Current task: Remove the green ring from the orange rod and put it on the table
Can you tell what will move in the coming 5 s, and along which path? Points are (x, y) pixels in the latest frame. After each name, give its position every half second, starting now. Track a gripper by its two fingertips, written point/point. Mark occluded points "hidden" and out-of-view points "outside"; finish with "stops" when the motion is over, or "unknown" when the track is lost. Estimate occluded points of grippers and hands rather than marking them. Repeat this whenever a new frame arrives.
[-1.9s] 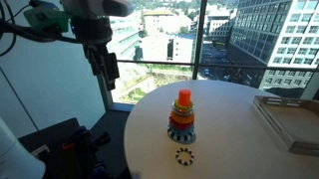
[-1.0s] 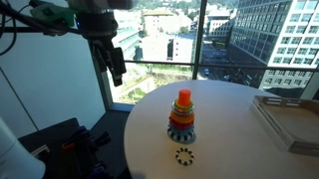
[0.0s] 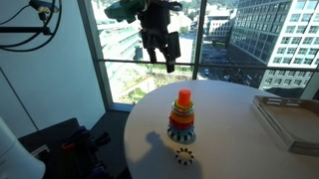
green ring: (183, 105) (183, 105) (183, 105) (183, 105) (183, 105) (183, 105) (183, 105) (183, 105) (183, 105) (183, 104) (184, 95)
gripper: (169, 73)/(154, 64) (183, 83)/(168, 74) (188, 88)/(173, 78) (186, 94)/(172, 84) (187, 99)/(174, 87) (188, 104)/(175, 91) (188, 108)/(175, 95) (186, 110)/(174, 98) (185, 111)/(174, 100) (184, 111)/(175, 102) (186, 107)/(176, 97)

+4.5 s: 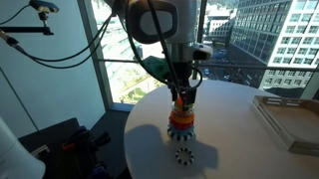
green ring: (183, 104) (184, 96) (184, 87) (183, 79) (173, 78) (163, 78) (163, 78) (162, 79) (159, 82) (158, 89) (157, 97)
gripper: (184, 111)/(175, 102) (186, 107)/(176, 98) (186, 97)/(177, 89) (184, 85)/(173, 78) (171, 83)/(161, 76) (165, 84)/(154, 78) (164, 84)/(154, 78) (164, 85)/(154, 79) (161, 87)/(150, 82) (160, 95)/(150, 89) (160, 103)/(150, 97)

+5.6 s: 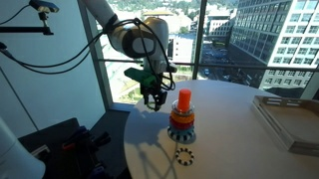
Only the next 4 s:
green ring: (154, 105) (154, 108) (154, 111) stops
gripper: (156, 111)/(147, 105) (157, 113)/(147, 108) (157, 116)/(148, 111) (158, 116)/(147, 110) (158, 112)/(145, 106) (157, 100)/(143, 94) (154, 85)/(139, 80) (150, 63)/(134, 60) (142, 40)/(125, 39)

